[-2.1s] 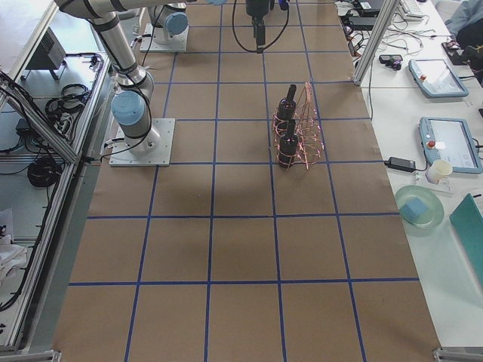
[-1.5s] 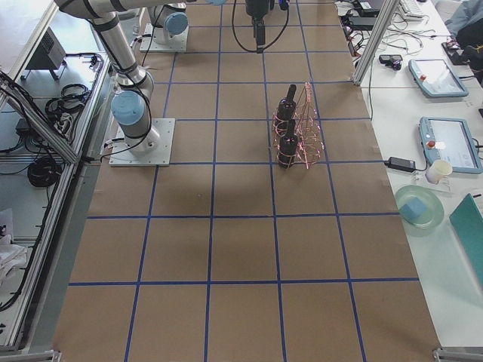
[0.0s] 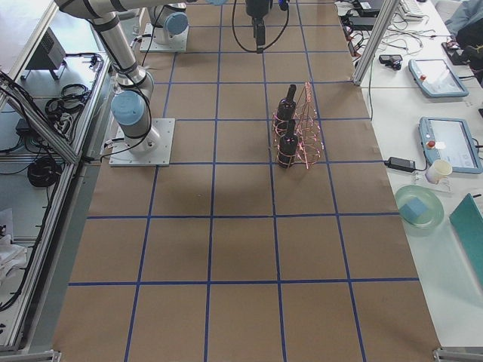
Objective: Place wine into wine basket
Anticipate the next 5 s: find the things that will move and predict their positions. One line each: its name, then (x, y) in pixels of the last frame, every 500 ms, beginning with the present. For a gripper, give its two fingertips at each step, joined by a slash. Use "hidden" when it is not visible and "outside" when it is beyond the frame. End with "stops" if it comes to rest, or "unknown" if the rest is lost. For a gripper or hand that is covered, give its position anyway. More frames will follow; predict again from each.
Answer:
dark wine bottle: hidden hidden hidden (273, 12) (264, 26) (256, 31) (247, 34) (239, 37) (235, 38) (231, 39) (228, 39)
robot's left gripper: outside outside outside outside (268, 5)/(268, 8) (255, 11)/(255, 15) (244, 16)/(243, 19) (242, 18)/(241, 21) (241, 19)/(241, 22) (240, 18)/(240, 23) (243, 9)/(243, 19)

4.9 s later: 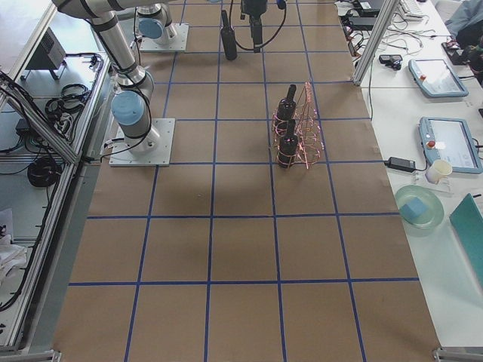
robot's left gripper: (242, 12)/(242, 21) outside/(249, 4) outside outside outside outside outside outside stops
robot's right gripper: (255, 40)/(257, 54) (256, 37)/(258, 52) (258, 35)/(261, 50) (254, 21)/(255, 35) (245, 5)/(245, 18) (238, 4)/(236, 16) (234, 7)/(232, 19) (231, 13)/(229, 24) (231, 16)/(229, 26) stops

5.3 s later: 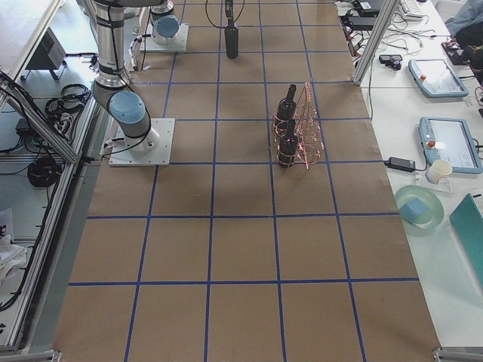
dark wine bottle: (232, 37) (239, 34) (244, 41) (247, 59) (255, 77) (269, 93) (278, 100) (287, 106) (289, 109) stops
robot's right gripper: (231, 20)/(230, 24) (238, 15)/(238, 19) (245, 18)/(245, 23) (247, 31)/(248, 36) (251, 53)/(253, 59) (274, 71)/(277, 77) (286, 80)/(289, 86) (291, 84)/(294, 90) (292, 87)/(295, 93) stops

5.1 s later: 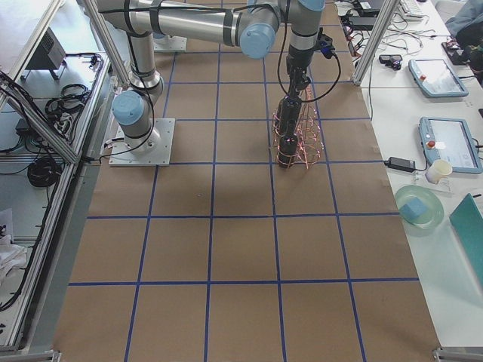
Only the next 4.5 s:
dark wine bottle: (290, 113) (289, 119) (289, 125) (288, 129) stops
robot's right gripper: (292, 91)/(296, 97) (293, 97)/(296, 103) (291, 104)/(294, 110) (289, 111)/(292, 117) (290, 110)/(295, 119) (293, 90)/(301, 107) (282, 65)/(287, 82) (265, 39)/(265, 55) (259, 35)/(259, 50) (259, 35)/(260, 50)

